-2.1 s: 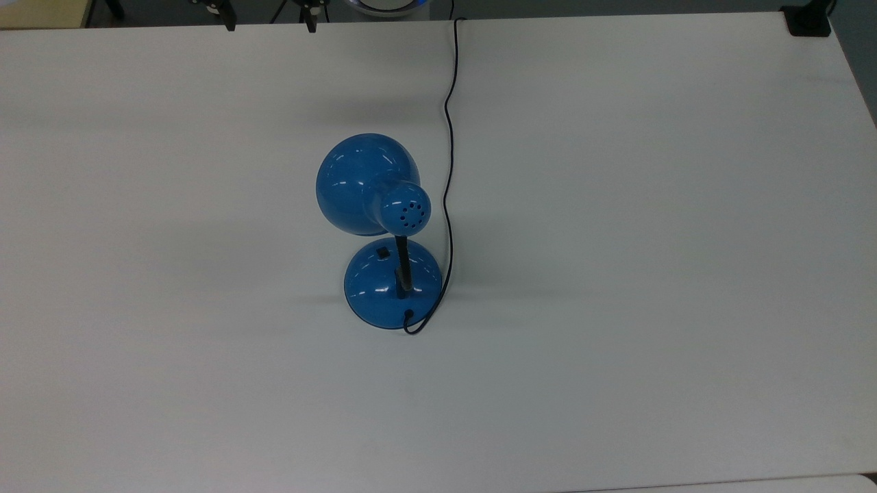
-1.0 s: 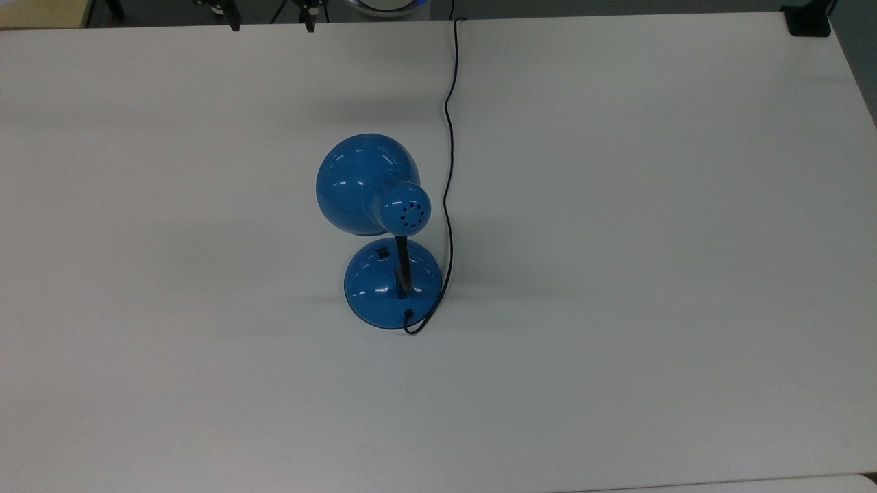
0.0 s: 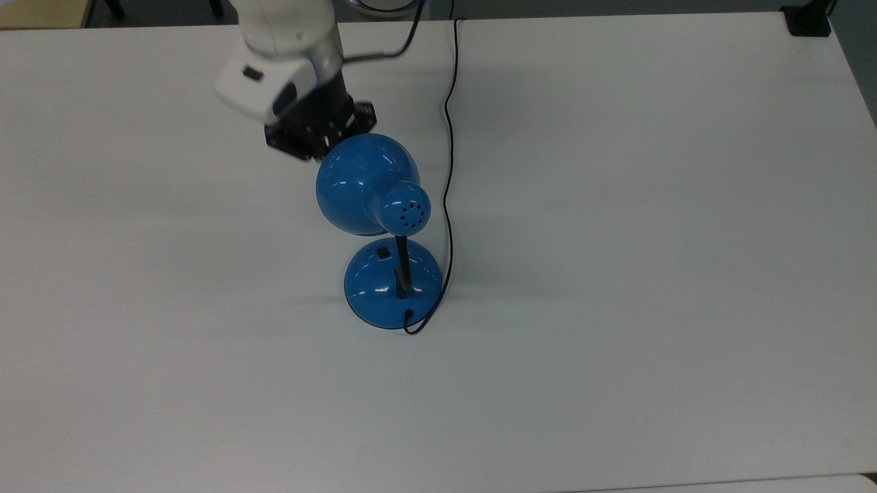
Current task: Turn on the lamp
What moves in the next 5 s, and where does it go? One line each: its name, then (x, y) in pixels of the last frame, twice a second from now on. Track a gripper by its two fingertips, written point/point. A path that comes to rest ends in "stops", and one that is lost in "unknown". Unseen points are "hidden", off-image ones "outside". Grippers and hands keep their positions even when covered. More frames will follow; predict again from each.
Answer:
blue desk lamp: (381, 230) (388, 239) (392, 246) (388, 239) (385, 234) stops
black two-finger gripper: (338, 174)/(345, 171) (371, 236)/(378, 233) (382, 244)/(389, 241) (371, 224)/(378, 221) (355, 205)/(362, 202) (359, 218)/(366, 215) (373, 241)/(380, 238) (382, 259)/(389, 257) (389, 270)/(396, 267) (388, 266)/(395, 263) (384, 258)/(390, 256)

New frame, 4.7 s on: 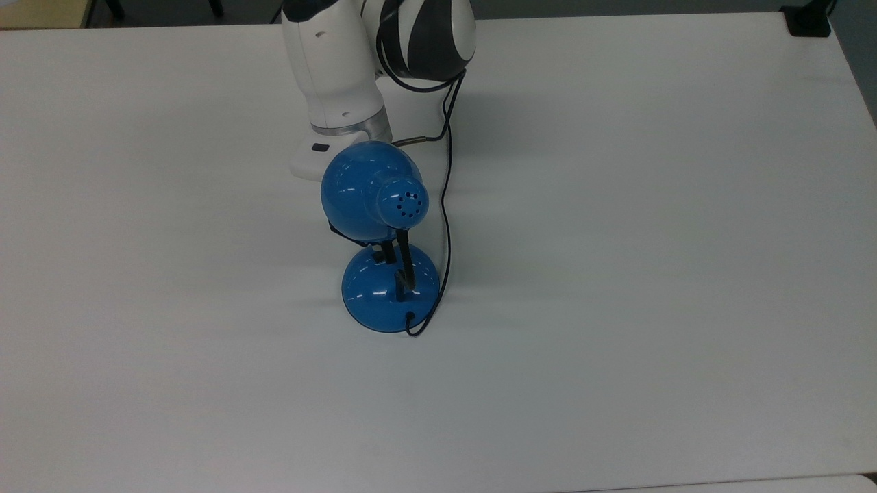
blue desk lamp: (381, 236) (381, 236) (381, 236) (380, 237) (379, 245) (382, 256) stops
black two-finger gripper: (388, 263)/(395, 260) (381, 255)/(387, 252) (381, 255)/(386, 252) (380, 257)/(385, 254) (377, 265)/(383, 262) (378, 277)/(383, 274) (374, 278)/(379, 275) (362, 266)/(369, 263) (365, 273)/(371, 270) (371, 285)/(377, 283) (373, 292)/(380, 289)

